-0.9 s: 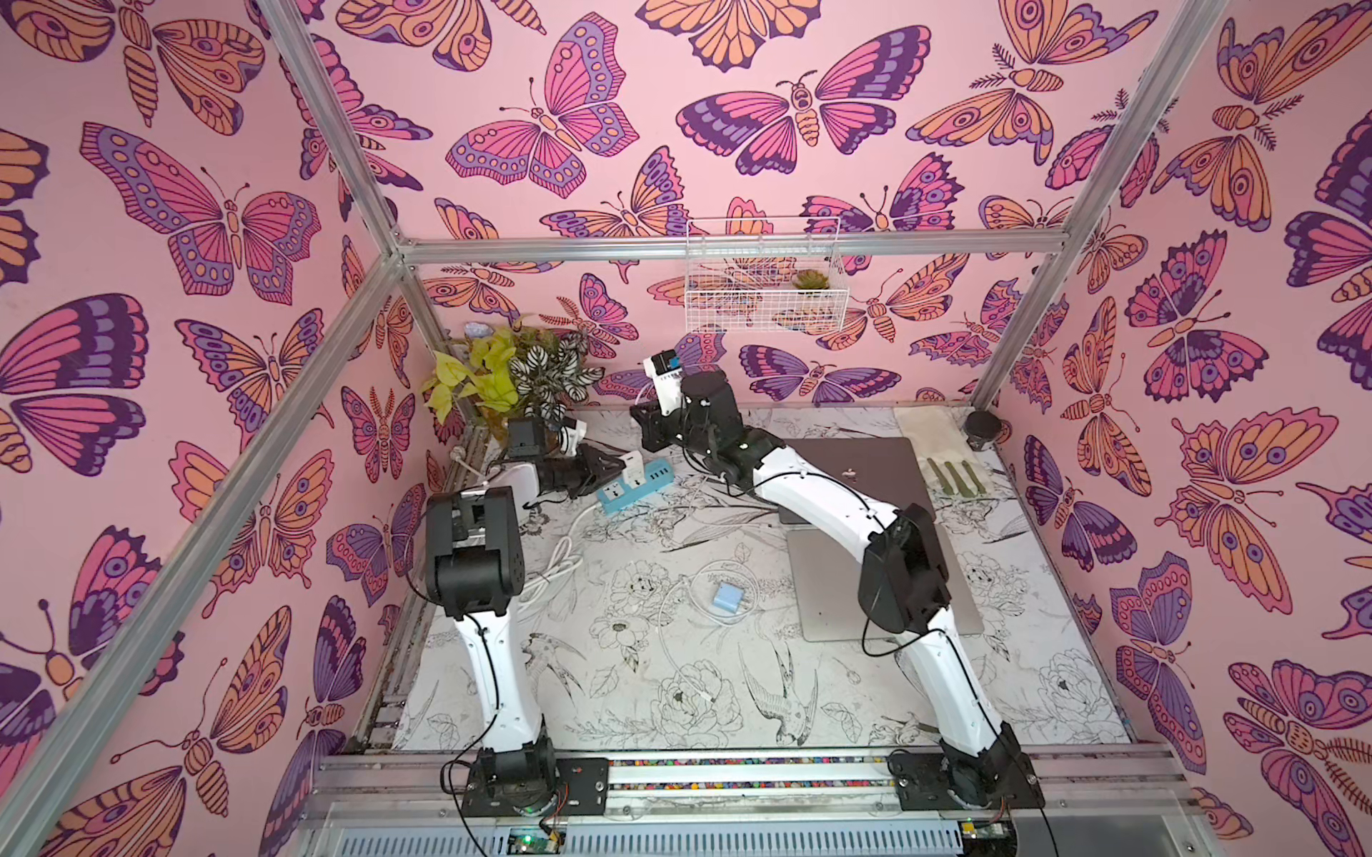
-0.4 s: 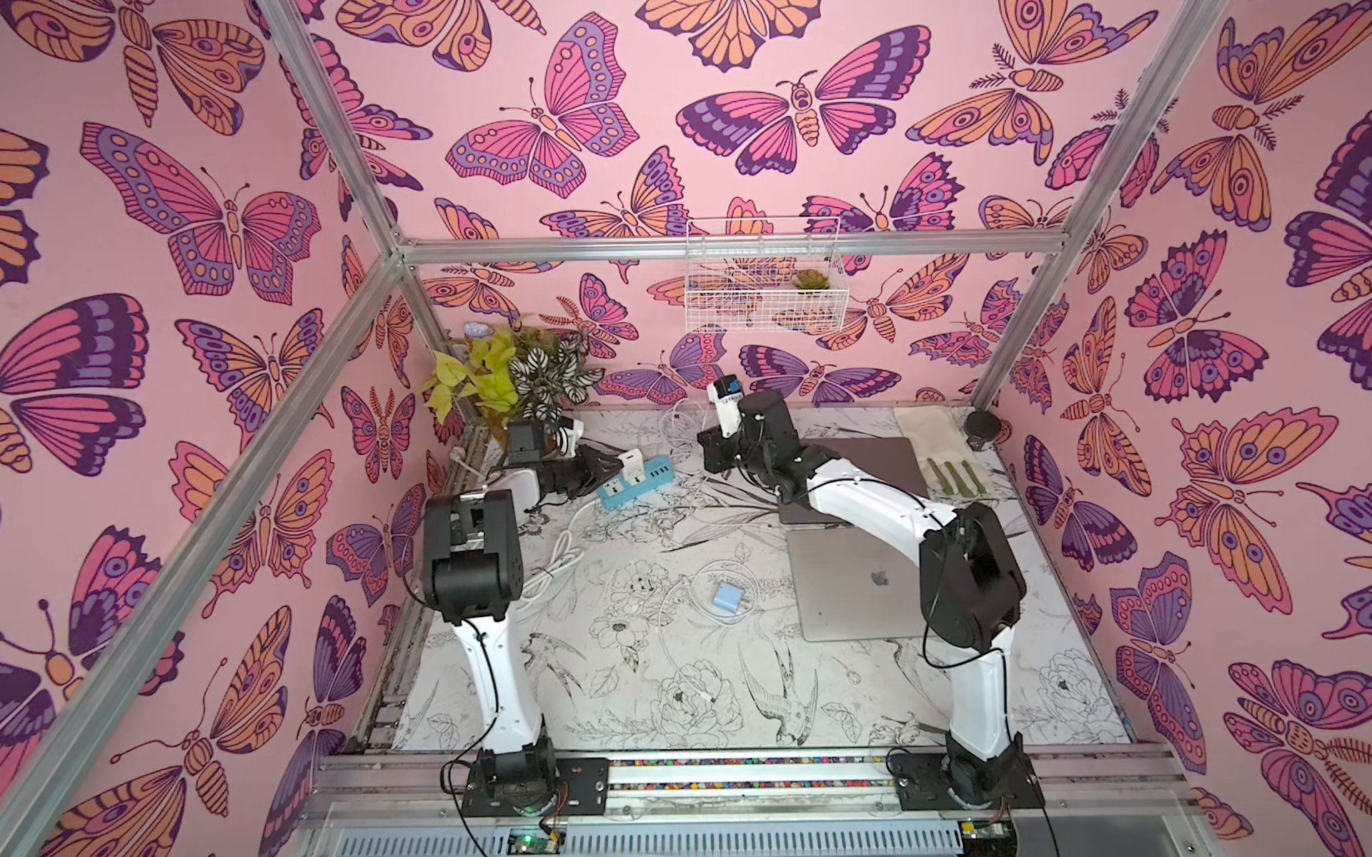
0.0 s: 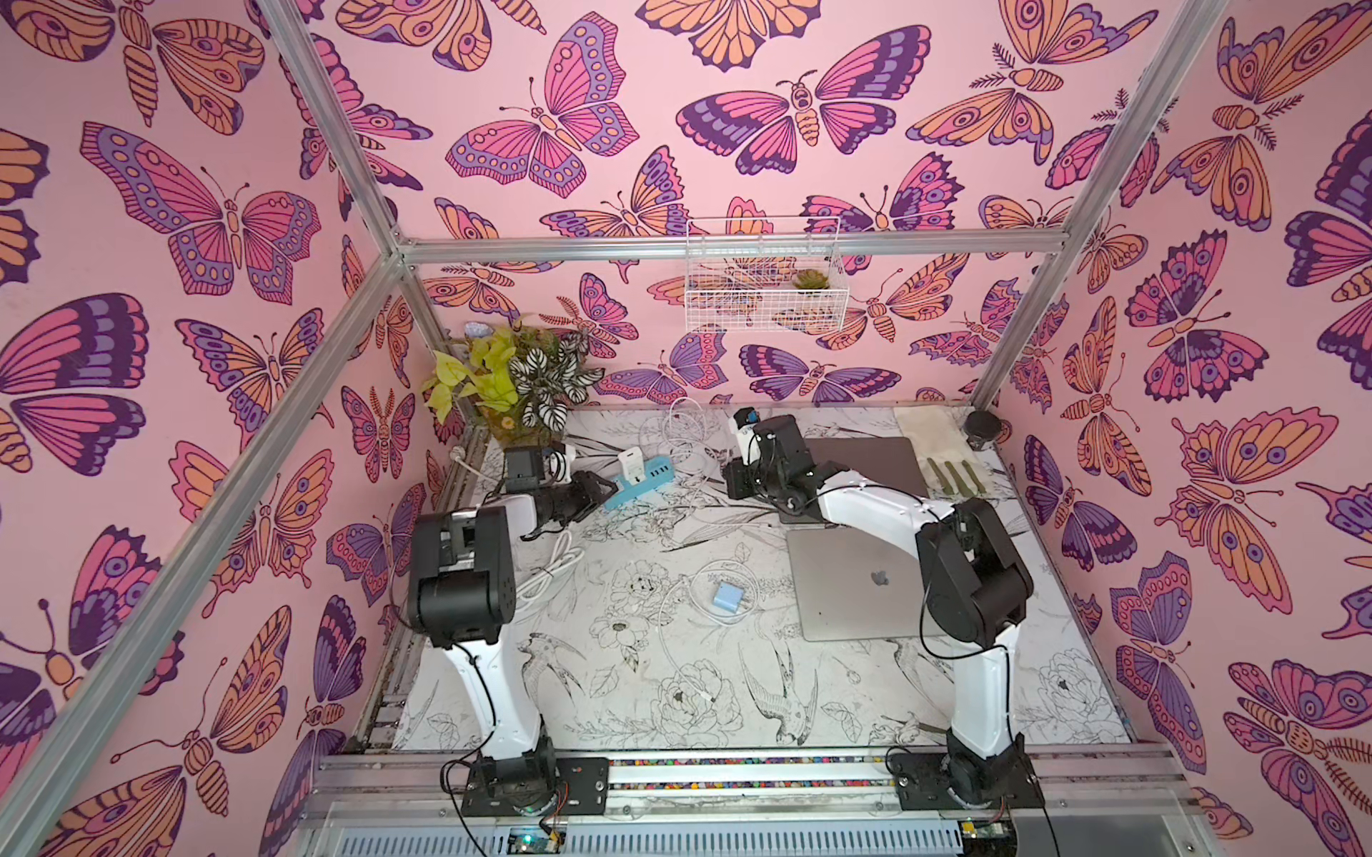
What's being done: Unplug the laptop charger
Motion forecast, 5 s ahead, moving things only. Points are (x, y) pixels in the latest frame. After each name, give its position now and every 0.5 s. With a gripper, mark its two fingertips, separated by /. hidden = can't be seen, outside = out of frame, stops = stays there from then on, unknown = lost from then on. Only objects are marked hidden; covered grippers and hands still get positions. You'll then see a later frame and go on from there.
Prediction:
white charger brick: (632, 465) hidden hidden hidden hidden hidden hidden (750, 473) stops
left gripper: (617, 491)/(613, 482) (644, 462)/(643, 452) (639, 478)/(643, 465) (632, 476)/(641, 465) (630, 478)/(641, 467) (621, 472)/(632, 460) (699, 474)/(703, 463) (751, 476)/(751, 465) (763, 474)/(763, 463) (753, 463)/(753, 447) (622, 515)/(641, 505)
right gripper: (729, 495)/(725, 480) (738, 491)/(733, 476) (791, 508)/(782, 491) (802, 542)/(791, 523) (802, 546)/(791, 527) (802, 552)/(791, 534) (829, 554)/(824, 534) (843, 554)/(841, 532) (844, 553)/(842, 533) (853, 548)/(851, 527) (900, 536)/(912, 525)

